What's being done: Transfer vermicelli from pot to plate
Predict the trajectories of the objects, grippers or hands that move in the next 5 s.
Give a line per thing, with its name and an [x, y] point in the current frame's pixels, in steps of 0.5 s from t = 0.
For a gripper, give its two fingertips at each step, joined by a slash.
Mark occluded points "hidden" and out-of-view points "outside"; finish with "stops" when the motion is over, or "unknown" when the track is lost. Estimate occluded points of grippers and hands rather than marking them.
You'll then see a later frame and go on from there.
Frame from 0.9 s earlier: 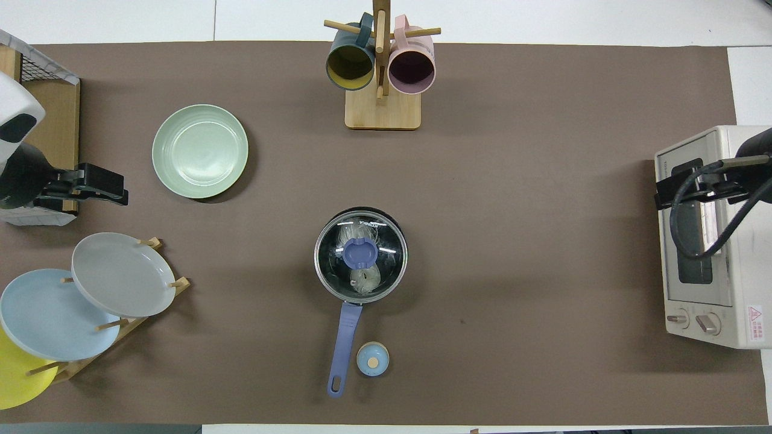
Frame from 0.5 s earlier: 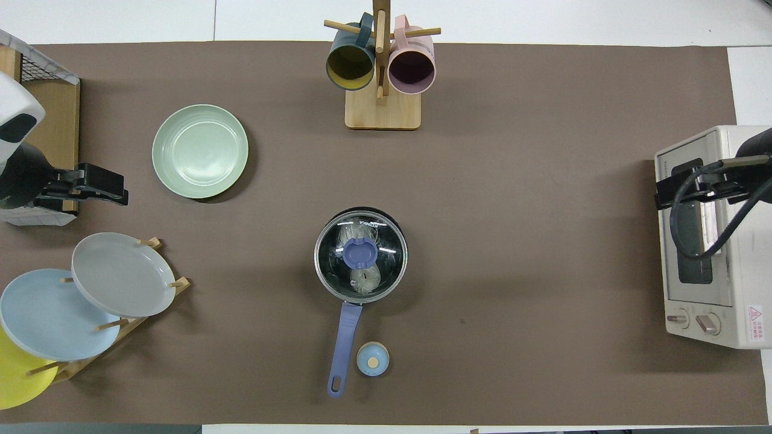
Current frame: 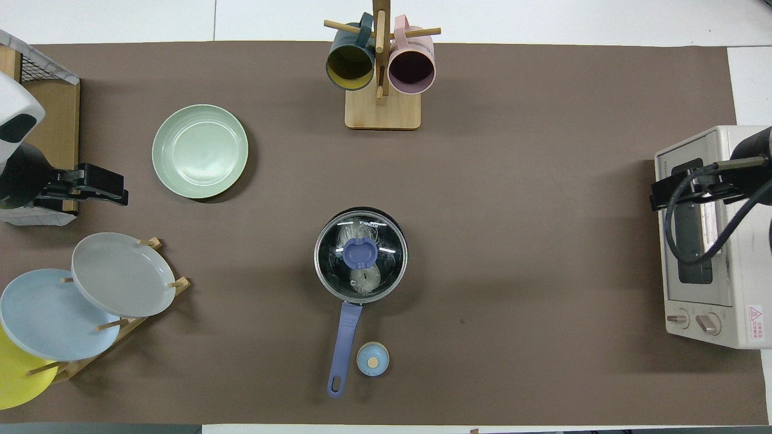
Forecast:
glass lid with blue knob: [361, 254] [361, 254] [361, 254] hidden hidden hidden hidden hidden hidden hidden [403, 212]
robot's right gripper: [723, 195]/[655, 202] [619, 194]/[554, 204] [488, 206]/[427, 209] [389, 219]/[335, 218] [377, 224]/[326, 223] [383, 239]/[335, 238] [384, 250]/[339, 250] [380, 251]/[345, 252] [379, 251]/[346, 252] [380, 238]/[345, 240] [435, 195]/[400, 201]

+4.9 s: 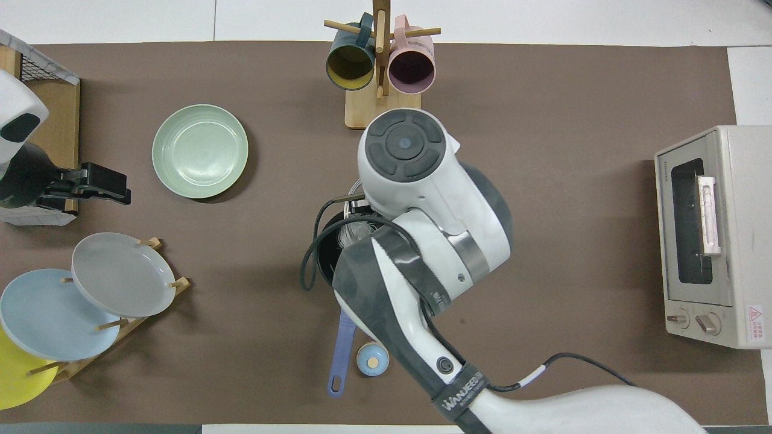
glass lid with blue knob: [390, 217] [458, 193] [520, 173] [543, 175] [553, 181] [553, 186] stops
white vermicelli bundle: [361, 257] [361, 257] [361, 257] [361, 257] [361, 257] [361, 255] [309, 216] [217, 165] [184, 149] [191, 147] [194, 147]
robot's left gripper: [124, 196]/[62, 202] [263, 207]/[206, 214] [373, 261]/[327, 262] [376, 258]/[332, 259] [382, 258]/[342, 258] [365, 254]/[354, 254] [332, 223]/[319, 225] [187, 153]/[176, 155] [187, 148]/[177, 149] [195, 147]/[186, 147] [190, 140]/[151, 140]
robot's right gripper: [422, 201]/[387, 207] [502, 168]/[468, 178] [555, 155]/[523, 167] [565, 163]/[535, 176] [578, 171]/[548, 183] [575, 177]/[545, 188] [578, 180]/[548, 190] [584, 176]/[542, 190] [622, 175]/[572, 191] [675, 182]/[616, 195] [704, 196]/[641, 208]

